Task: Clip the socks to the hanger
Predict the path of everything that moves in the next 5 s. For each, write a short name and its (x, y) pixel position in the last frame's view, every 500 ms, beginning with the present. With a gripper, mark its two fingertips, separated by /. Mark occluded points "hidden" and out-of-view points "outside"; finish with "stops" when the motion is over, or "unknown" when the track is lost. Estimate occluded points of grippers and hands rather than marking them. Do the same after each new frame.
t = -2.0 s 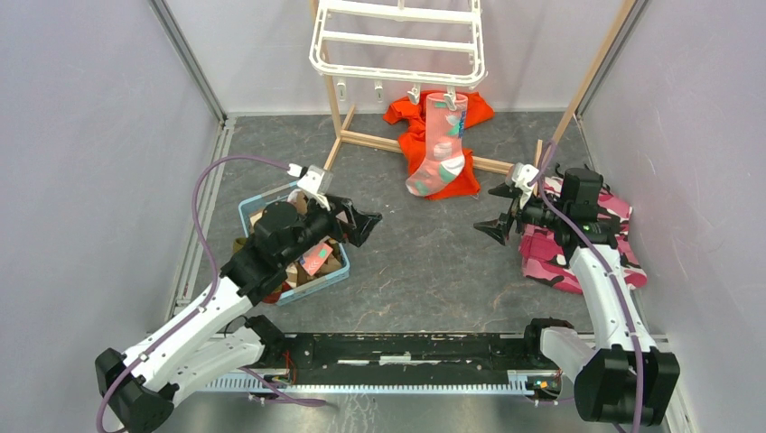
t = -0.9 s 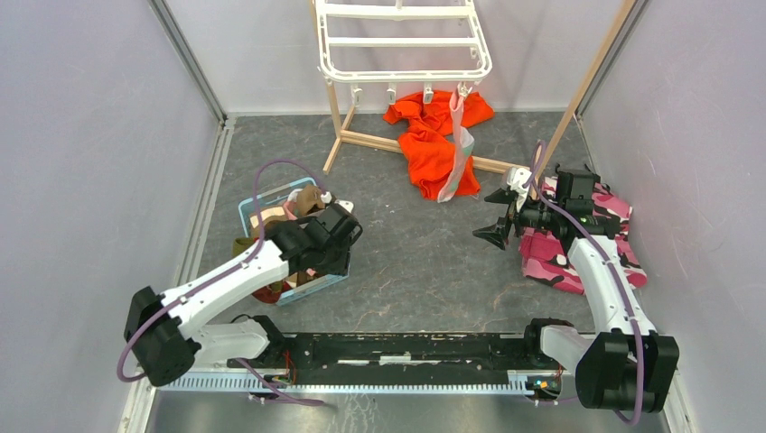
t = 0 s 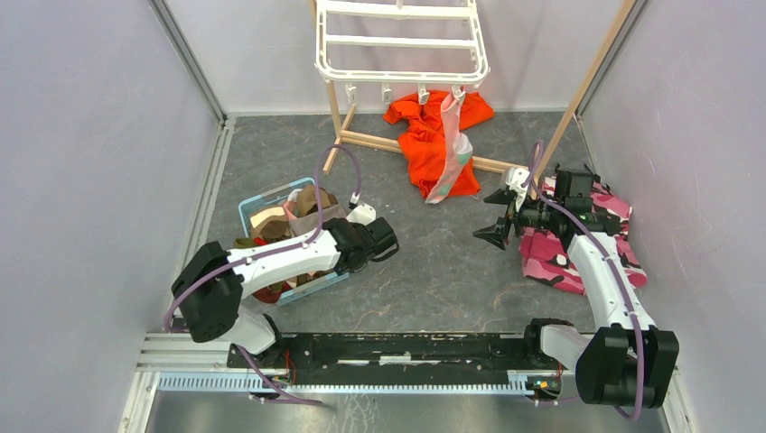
pink patterned sock: hidden hidden hidden (315, 218) (310, 208) (312, 204) (342, 212) (383, 225) (405, 232) (423, 237) (424, 237)
robot's left gripper: (319, 250)/(331, 255) (320, 252)/(320, 252) (336, 245)/(336, 245) (335, 208)/(335, 208) (291, 200)/(291, 200) (291, 183)/(291, 183) (306, 164)/(306, 164) (389, 181)/(389, 181) (419, 197)/(419, 197) (428, 199)/(428, 199) (428, 198)/(428, 198)
robot's right gripper: (474, 232)/(484, 200) (474, 233)/(484, 202) (474, 232)/(484, 201) (473, 233)/(483, 202) (473, 234)/(482, 202) (473, 235)/(482, 203) (473, 238)/(481, 204) (478, 240)/(478, 199) (467, 242)/(465, 200) (443, 225)/(444, 189) (438, 208)/(438, 207)

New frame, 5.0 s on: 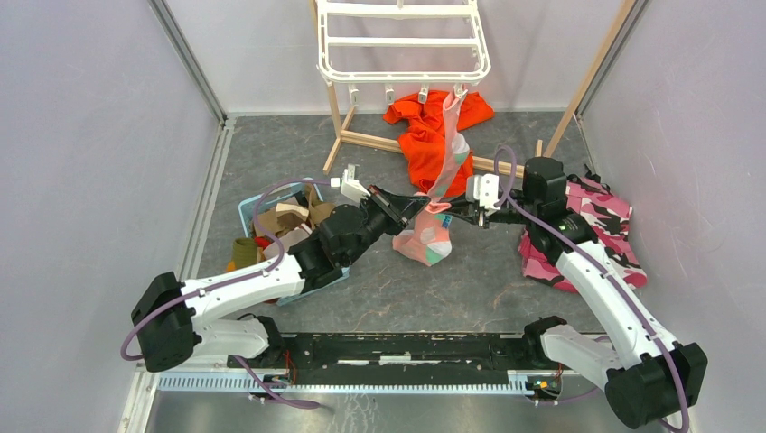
pink patterned sock: (424, 237) (427, 245) (427, 251) stops
robot's left gripper: (428, 198)/(428, 198) (392, 219)/(411, 241) (419, 233)/(428, 266) (432, 230)/(440, 256) (427, 232)/(434, 258) (439, 248)/(439, 248) (424, 247)/(424, 247) (411, 223)/(423, 256) (419, 228)/(428, 265) (415, 240)/(423, 275) (417, 238)/(426, 274)
robot's right gripper: (438, 209)/(439, 207) (443, 225)/(443, 225) (443, 241)/(443, 241) (443, 244)/(443, 244) (443, 246)/(443, 246) (442, 245)/(442, 245) (439, 230)/(439, 230) (442, 224)/(442, 223) (446, 227)/(446, 227) (445, 233)/(445, 232) (443, 237)/(443, 237)

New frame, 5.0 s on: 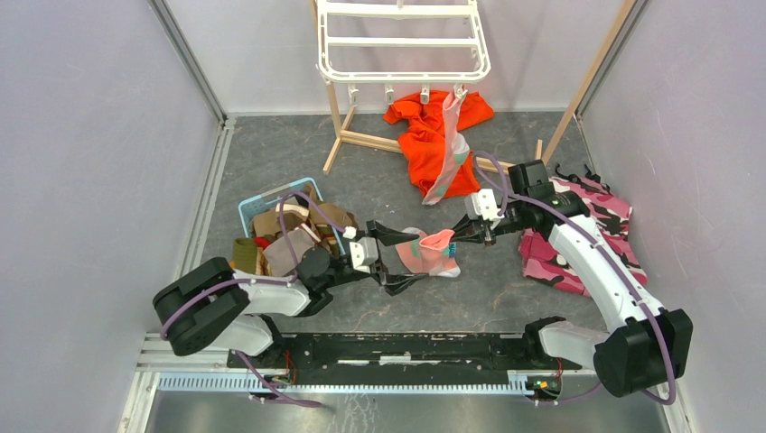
pink patterned sock: (430, 254) (431, 254) (432, 254) (429, 251) (425, 247) (422, 233) (418, 199) (415, 192) (412, 195) (416, 210) (425, 225)
robot's left gripper: (420, 237)/(429, 272) (436, 249)/(436, 252) (435, 246)/(438, 257) (434, 243)/(437, 257) (430, 244)/(430, 244) (409, 202)/(409, 202) (408, 178)/(408, 178) (406, 168)/(406, 168) (405, 173)/(405, 173) (412, 193)/(412, 193) (421, 200)/(421, 200)
robot's right gripper: (442, 238)/(442, 238) (442, 238)/(442, 238) (442, 239)/(441, 238) (442, 239)/(441, 238) (443, 245)/(440, 232) (447, 203)/(449, 161) (438, 174)/(448, 134) (422, 134)/(439, 107) (441, 153)/(454, 116) (450, 235)/(448, 199) (445, 228)/(440, 201)

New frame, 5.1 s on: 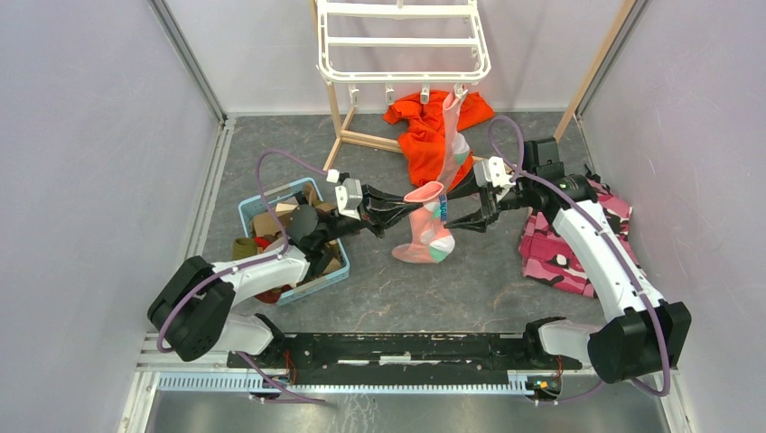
pink patterned sock: (427, 228) (429, 227) (430, 226) (437, 229) (444, 232) stops
pink patterned sock: (451, 150) (451, 150) (451, 150) (451, 150) (451, 150) (451, 150) (451, 150) (449, 151) (440, 155) stops
robot's left gripper: (422, 201)/(422, 201) (426, 198)/(426, 198) (427, 196)/(429, 201) (407, 154)/(426, 182) (415, 129)/(435, 154) (410, 96)/(430, 122) (415, 88)/(432, 110) (425, 80)/(435, 103) (428, 82)/(436, 102) (418, 87)/(427, 107) (410, 84)/(420, 104)
robot's right gripper: (444, 224)/(440, 199) (439, 209)/(438, 195) (439, 199)/(439, 199) (454, 202)/(454, 202) (455, 204)/(455, 204) stops

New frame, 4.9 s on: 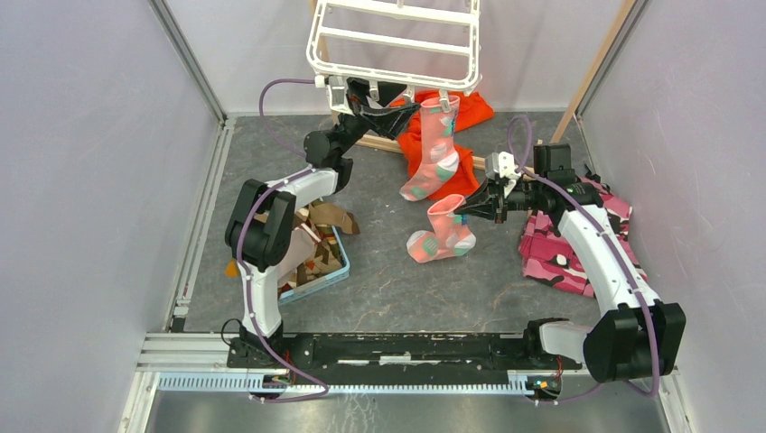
pink patterned sock: (436, 152) (436, 152) (435, 154) (443, 152) (448, 151) stops
robot's left gripper: (409, 82)/(419, 103) (414, 78)/(421, 101) (418, 76)/(424, 101) (418, 103)/(425, 126) (412, 130)/(421, 152) (411, 149)/(420, 176) (413, 117)/(427, 143) (413, 100)/(429, 121) (409, 94)/(427, 113) (413, 86)/(432, 104) (418, 81)/(435, 98)

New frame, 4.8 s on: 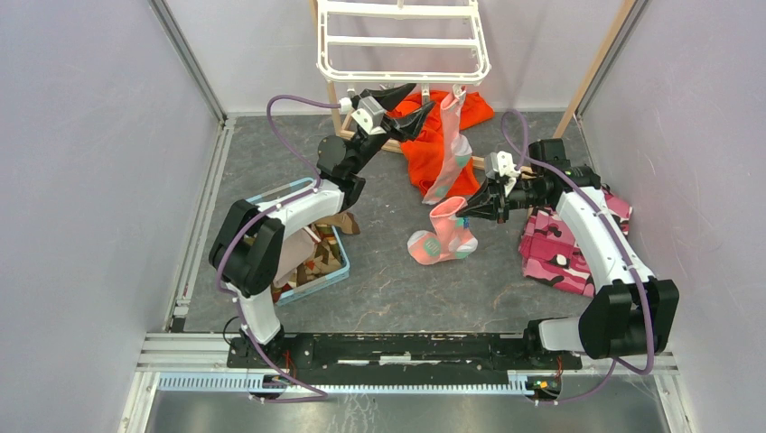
pink patterned sock: (445, 234) (446, 236) (446, 236) (446, 236) (450, 222) (438, 189) (429, 167) (427, 161) (426, 157) stops
robot's left gripper: (417, 83)/(434, 100) (419, 77)/(436, 93) (423, 76)/(438, 90) (429, 80)/(436, 87) (430, 79)/(436, 86) (431, 79)/(436, 84) (430, 78)/(434, 83) (430, 78)/(434, 83) (430, 78)/(434, 83) (427, 78)/(432, 84) (418, 84)/(435, 104)
robot's right gripper: (457, 211)/(457, 211) (457, 212)/(457, 212) (458, 212)/(458, 212) (459, 213)/(459, 213) (458, 202)/(458, 202) (452, 155)/(452, 155) (440, 134)/(440, 134) (440, 127)/(440, 127) (440, 122)/(440, 122) (439, 113)/(439, 113) (440, 115)/(440, 115)

